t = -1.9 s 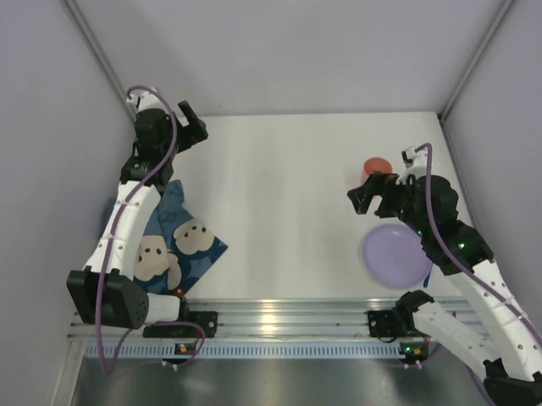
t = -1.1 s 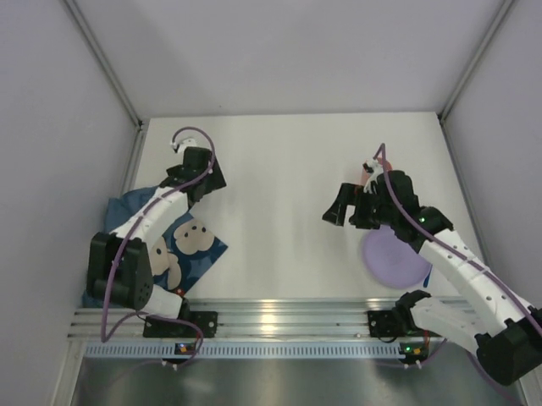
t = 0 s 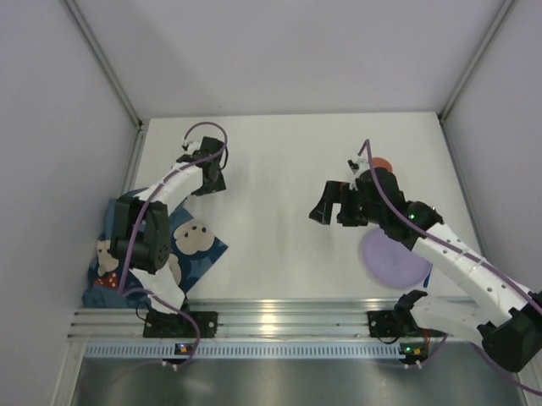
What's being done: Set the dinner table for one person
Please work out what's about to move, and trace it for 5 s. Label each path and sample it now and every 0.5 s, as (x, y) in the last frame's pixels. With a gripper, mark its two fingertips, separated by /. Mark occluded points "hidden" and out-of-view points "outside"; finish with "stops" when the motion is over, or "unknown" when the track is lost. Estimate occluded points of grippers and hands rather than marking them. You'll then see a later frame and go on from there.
blue cartoon placemat: (149, 247) (149, 247) (149, 247) (149, 247) (208, 220) (250, 216) (263, 220) stops
orange plastic cup: (375, 177) (375, 177) (375, 177) (375, 177) (375, 177) (375, 177) (375, 177) (375, 177) (375, 177) (371, 175) (346, 168)
robot's left gripper: (185, 197)/(212, 191) (183, 217)/(209, 211) (179, 231)/(205, 224) (192, 229)/(192, 229) (285, 194)/(285, 194) (332, 221)/(332, 221) (336, 213)/(364, 219) (247, 186)/(278, 179) (215, 209)/(246, 199) (202, 214)/(232, 202) (208, 215)/(239, 205)
robot's right gripper: (311, 214)/(337, 215) (326, 209)/(352, 208) (333, 211)/(360, 210) (334, 211)/(362, 209) (352, 204)/(384, 202) (368, 207)/(402, 207) (367, 204)/(402, 203) (375, 157)/(408, 162) (378, 164)/(406, 174) (388, 173)/(388, 173) (358, 154)/(358, 154)

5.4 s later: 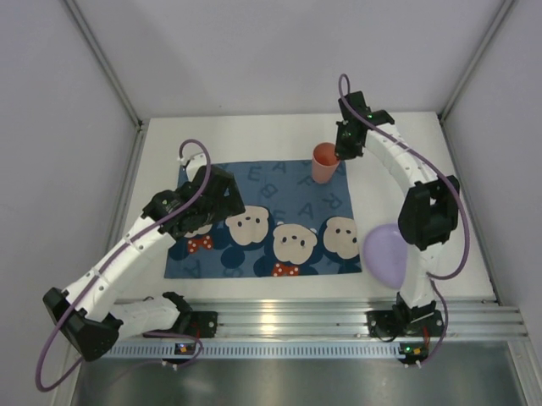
purple plate: (396, 255) (396, 255) (396, 255) (396, 255) (396, 255) (402, 244) (378, 225) (328, 203) (277, 195) (256, 206) (254, 208)
green-handled spoon: hidden hidden hidden (428, 238) hidden hidden hidden hidden (446, 238) stops
blue fork: hidden hidden hidden (434, 254) hidden (461, 261) stops
robot's left gripper: (208, 214)/(239, 204) (205, 212)/(236, 203) (216, 209)/(247, 202) (220, 206)/(250, 200) (216, 210)/(246, 203) (216, 211)/(246, 204) (216, 212)/(245, 205) (217, 201)/(247, 195) (183, 194)/(214, 183) (165, 209)/(198, 196) (170, 205)/(204, 195)
robot's right gripper: (339, 158)/(340, 158) (330, 156)/(342, 156) (348, 147)/(373, 150) (363, 212)/(393, 217) (365, 227)/(384, 231) (377, 232)/(377, 232) (370, 198)/(370, 198) (350, 185)/(350, 185) (253, 197)/(253, 197) (231, 213)/(232, 213) (228, 235)/(252, 225)

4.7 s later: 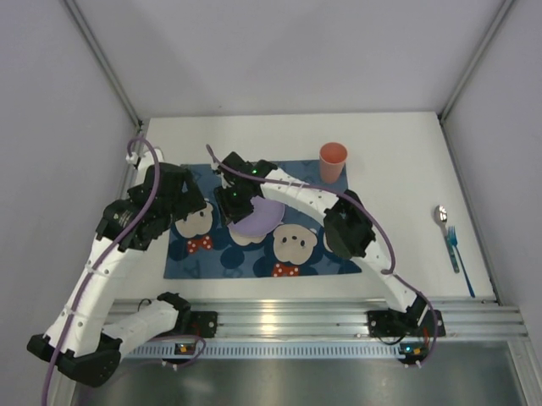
green-handled spoon: (446, 238) (446, 238) (446, 238) (446, 238) (446, 238) (428, 235) (413, 231) (407, 227) (406, 226) stops
robot's left gripper: (164, 211)/(197, 198) (181, 198)/(214, 189) (230, 183)/(259, 179) (241, 190)/(268, 187) (233, 196)/(261, 193) (231, 194)/(260, 191) (240, 185)/(268, 181) (242, 184)/(269, 180) (237, 199)/(264, 194) (236, 204)/(263, 199) (231, 202)/(259, 197)
robot's right gripper: (223, 226)/(232, 223) (257, 207)/(283, 197) (407, 199)/(437, 215) (428, 197)/(455, 215) (422, 208)/(448, 223) (427, 219)/(435, 223) (428, 222)/(428, 222) (388, 200)/(390, 201) (395, 190)/(420, 206) (393, 223)/(414, 240) (404, 229)/(405, 230)

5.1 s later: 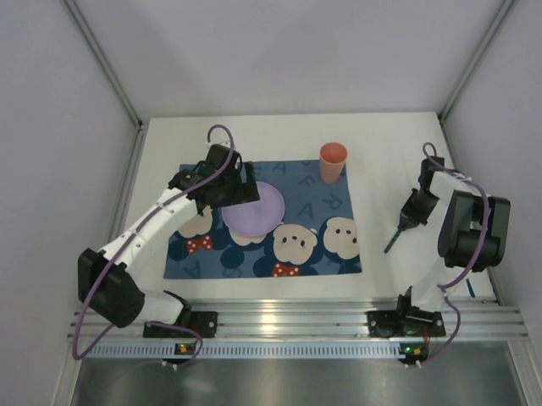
green-handled spoon: (401, 228) (390, 206) (366, 201) (344, 205) (342, 204) (340, 202) (339, 203) (336, 205) (326, 208) (320, 206) hidden
robot's left gripper: (230, 202)/(258, 197) (226, 204)/(254, 199) (254, 188)/(285, 188) (293, 201)/(325, 210) (331, 215)/(359, 229) (322, 214)/(343, 227) (324, 215)/(329, 219) (319, 218)/(323, 221) (310, 218)/(314, 221) (288, 214)/(292, 216) (207, 203)/(212, 203)
robot's right gripper: (401, 228)/(403, 228) (389, 204)/(391, 205) (362, 200)/(363, 200) (343, 204)/(344, 204) (340, 203)/(341, 204) (336, 203)/(337, 204) (334, 203)/(335, 203) (325, 199)/(342, 206) (332, 186)/(357, 197) (360, 165)/(386, 180) (359, 184)/(385, 199)

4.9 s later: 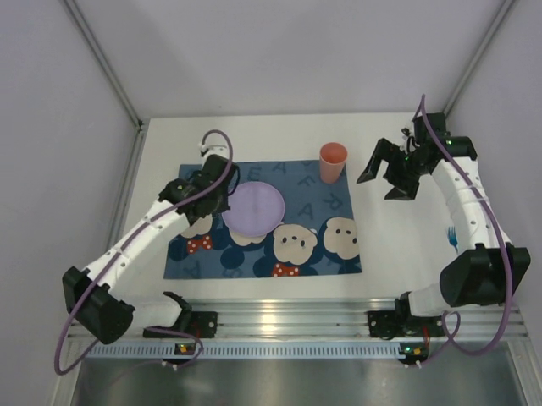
green-handled spoon: hidden (209, 206) (210, 216) stops
blue fork: (461, 261) (461, 261) (461, 261) (461, 261) (461, 261) (461, 261) (461, 261) (460, 259) (449, 248) (430, 229) (416, 215)
robot's left gripper: (215, 202)/(219, 202) (204, 214)/(208, 214) (206, 231)/(210, 231) (195, 236)/(214, 235) (205, 218)/(224, 216) (216, 226)/(233, 223) (215, 228)/(232, 226) (211, 228)/(228, 225) (204, 235)/(222, 231) (203, 236)/(221, 232) (208, 236)/(226, 233)
robot's right gripper: (359, 181)/(385, 196) (356, 185)/(381, 199) (353, 187)/(378, 202) (356, 200)/(383, 213) (420, 218)/(447, 238) (451, 249)/(471, 275) (451, 249)/(472, 272) (449, 249)/(463, 264) (444, 246)/(456, 258) (406, 208)/(419, 220) (405, 173)/(419, 185)

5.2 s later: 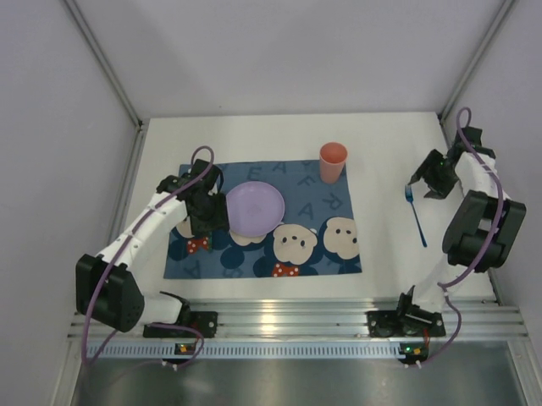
blue fork: (416, 215) (416, 215) (415, 217) (408, 196) (376, 187) (312, 207) (305, 215) (301, 218) stops
robot's left gripper: (209, 235)/(227, 232) (208, 244)/(225, 241) (209, 242)/(227, 239) (210, 239)/(228, 236) (210, 226)/(228, 222) (188, 211)/(216, 201) (178, 211)/(208, 200) (179, 211)/(209, 200) (180, 203)/(211, 193) (186, 189)/(216, 184) (185, 204)/(213, 203)
robot's right gripper: (411, 185)/(425, 196) (410, 206)/(422, 214) (417, 213)/(417, 213) (412, 206)/(412, 206) (370, 157)/(370, 157) (310, 201)/(311, 201) (305, 211)/(305, 211) (296, 213)/(304, 213) (280, 200)/(298, 198) (321, 191)/(353, 186) (364, 208)/(395, 209)

